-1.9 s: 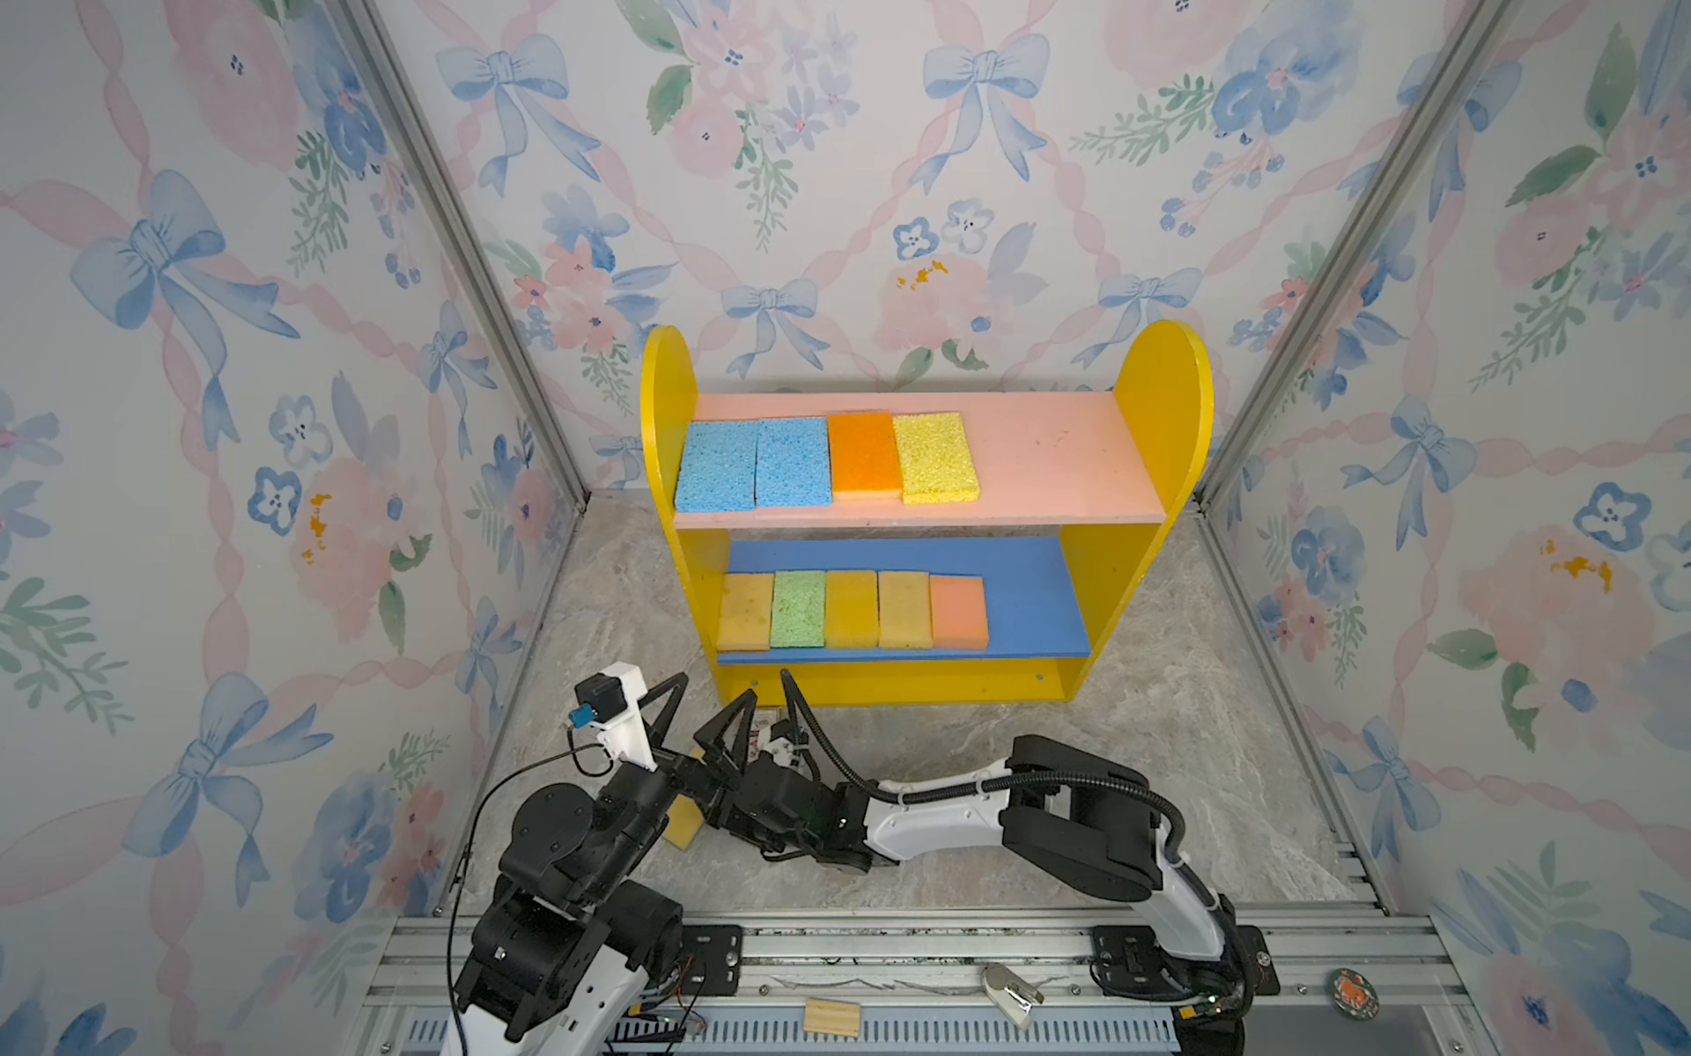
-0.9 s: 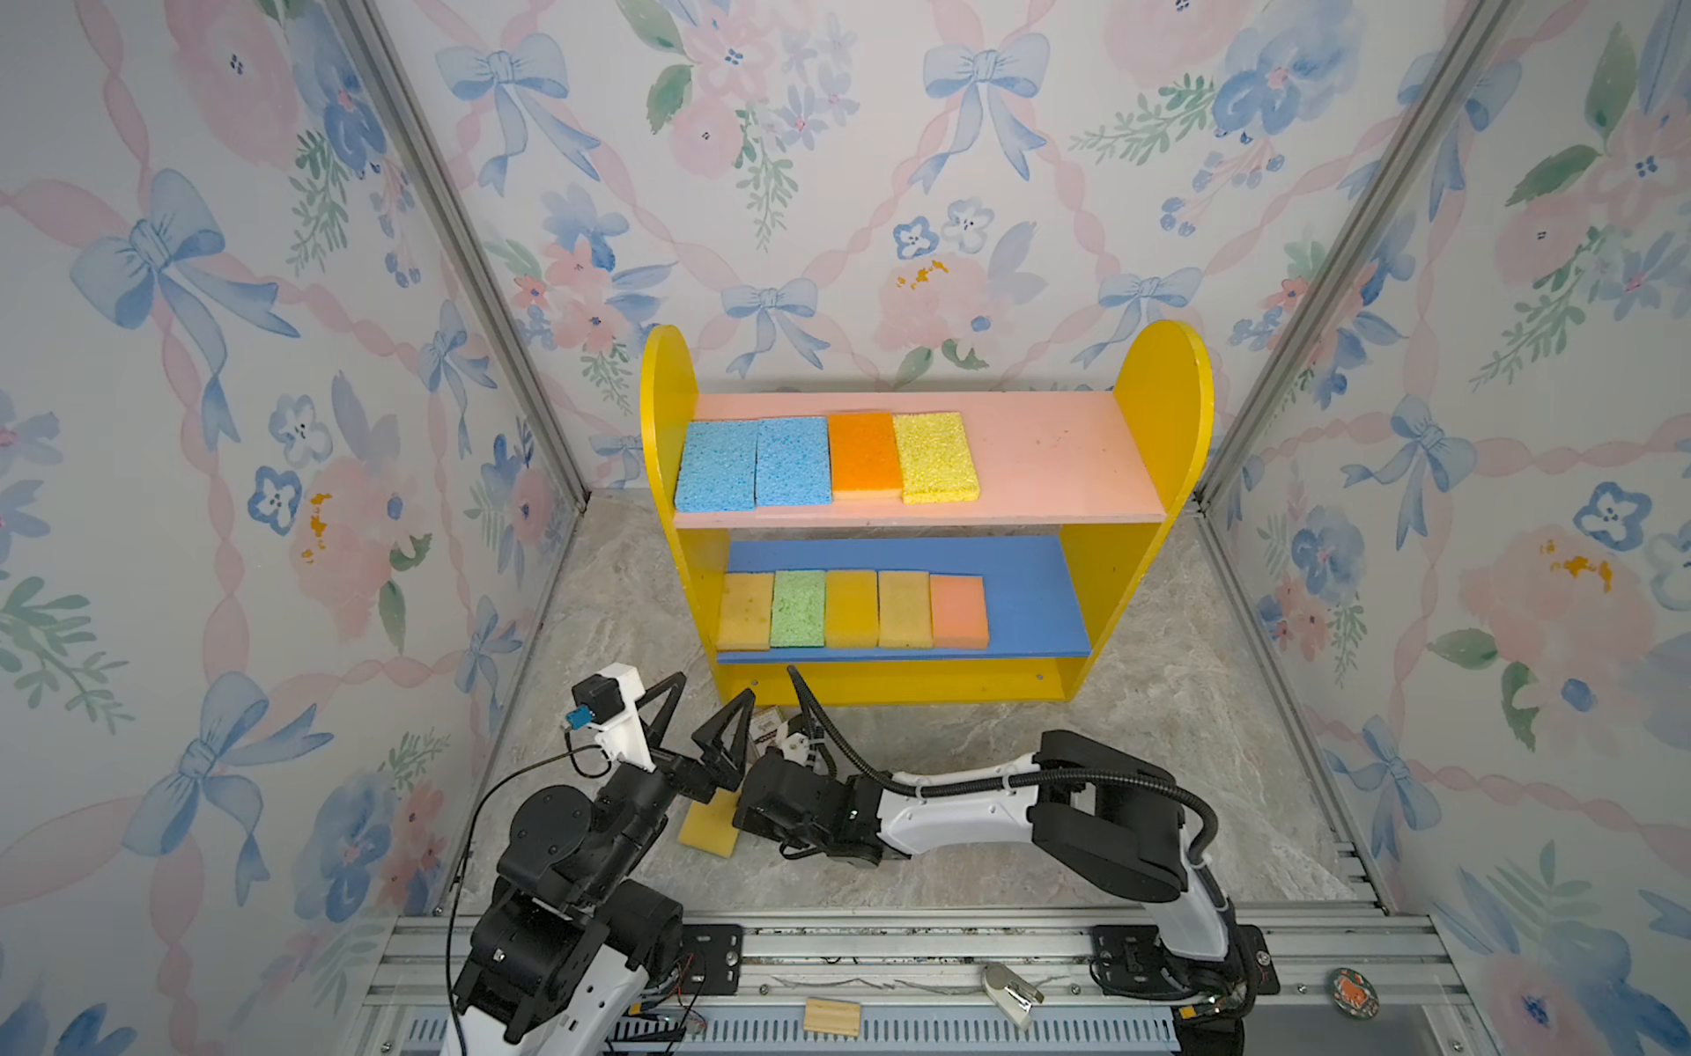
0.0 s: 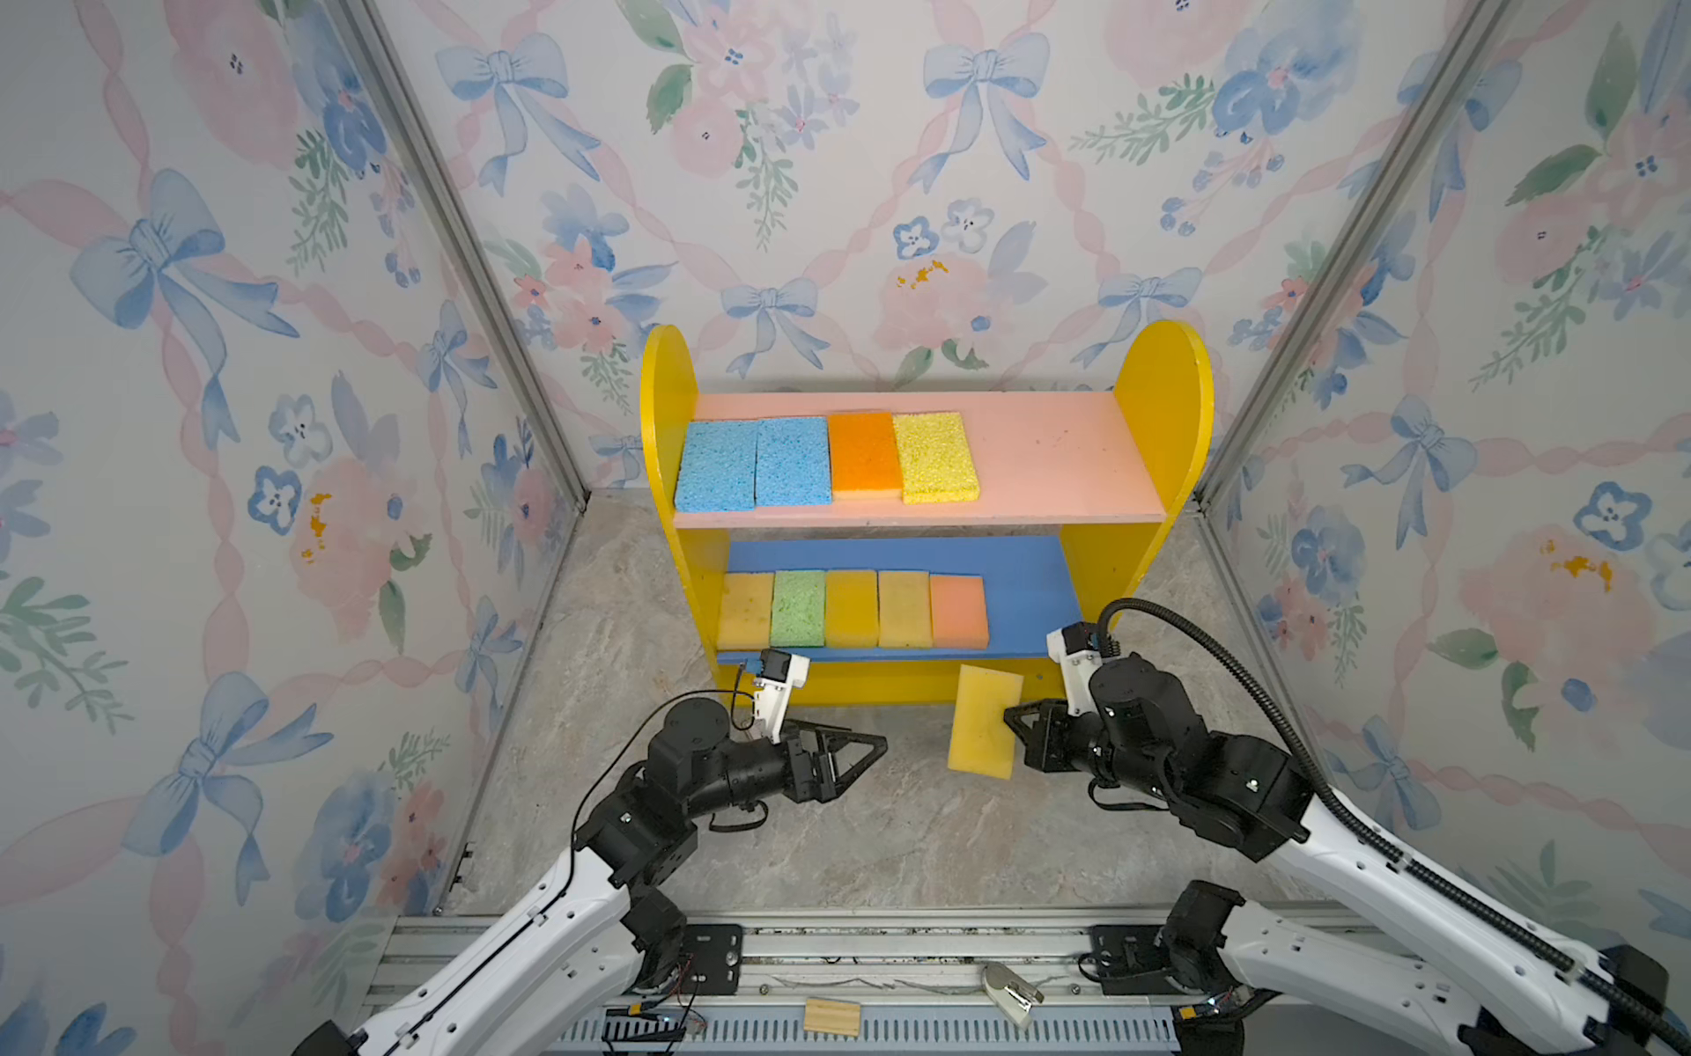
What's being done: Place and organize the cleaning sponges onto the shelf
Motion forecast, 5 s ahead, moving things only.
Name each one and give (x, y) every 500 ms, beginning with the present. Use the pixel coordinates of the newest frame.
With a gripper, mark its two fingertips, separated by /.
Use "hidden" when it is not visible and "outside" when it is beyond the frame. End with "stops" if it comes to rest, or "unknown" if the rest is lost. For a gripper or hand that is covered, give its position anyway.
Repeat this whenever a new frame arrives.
yellow sponge with green backing: (986, 721) (962, 732) (939, 743) (925, 742) (917, 732) (914, 729) (914, 727) (940, 709) (1010, 588) (1037, 469) (1021, 456)
robot's left gripper: (849, 735)/(883, 744) (901, 734)/(923, 741) (911, 727)/(912, 727) (894, 703)/(895, 702) (890, 701)/(891, 700) (889, 702)/(889, 701) (888, 701)/(888, 701) (838, 680)/(841, 673) (791, 699)/(821, 691) (742, 688)/(789, 680) (744, 694)/(791, 687)
robot's right gripper: (1004, 717)/(1006, 717) (959, 745)/(962, 744) (940, 751)/(970, 734) (974, 753)/(991, 740) (945, 772)/(955, 761) (951, 766)/(955, 762) (952, 764)/(954, 762) (970, 752)/(973, 751) (1064, 647)/(1066, 643) (1064, 494)/(1070, 495) (1045, 474)/(1067, 480)

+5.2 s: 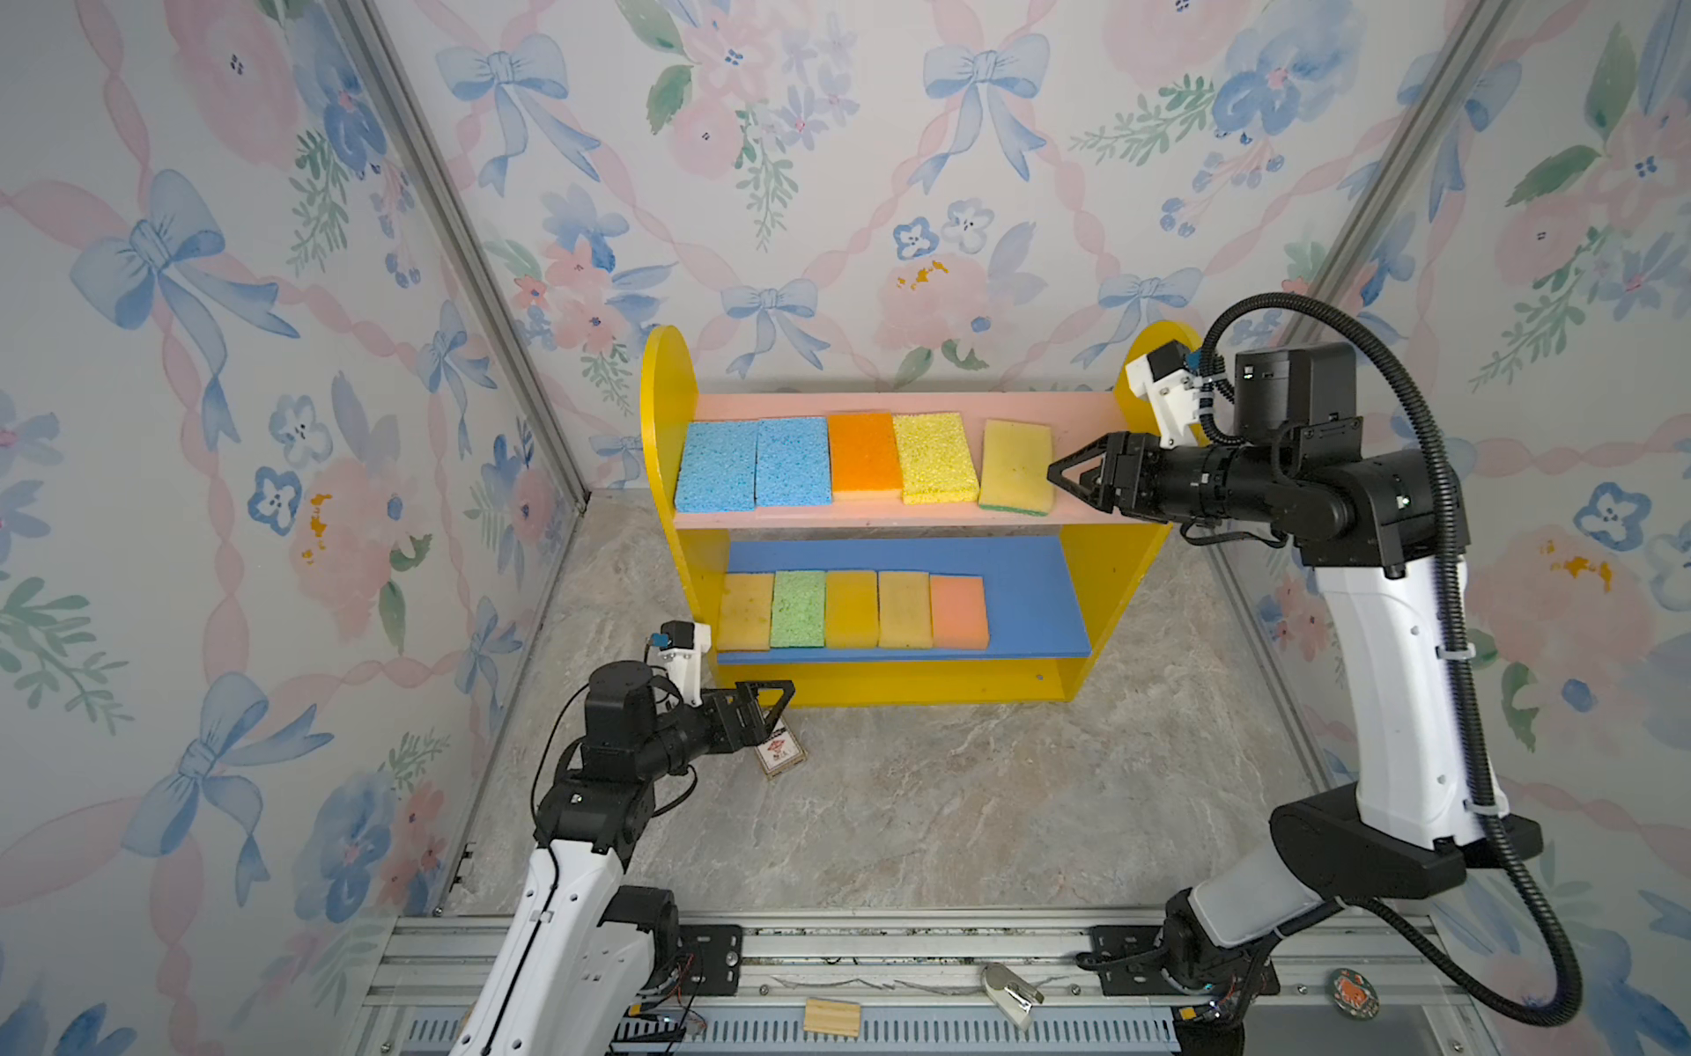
robot's left gripper: (744, 694)/(791, 687) (744, 694)/(791, 687) (744, 695)/(791, 688) (745, 696)/(792, 688) (745, 696)/(792, 688) (741, 695)/(789, 686) (648, 715)/(709, 678) (572, 711)/(639, 667) (581, 685)/(649, 652) (625, 663)/(694, 647) (627, 660)/(695, 644)
robot's right gripper: (1051, 471)/(1083, 479) (1019, 456)/(1047, 467) (996, 443)/(1025, 455) (1015, 452)/(1049, 465) (1036, 452)/(1075, 464) (1097, 631)/(1155, 640) (1173, 652)/(1241, 687) (1135, 641)/(1201, 658) (1098, 631)/(1161, 636) stops

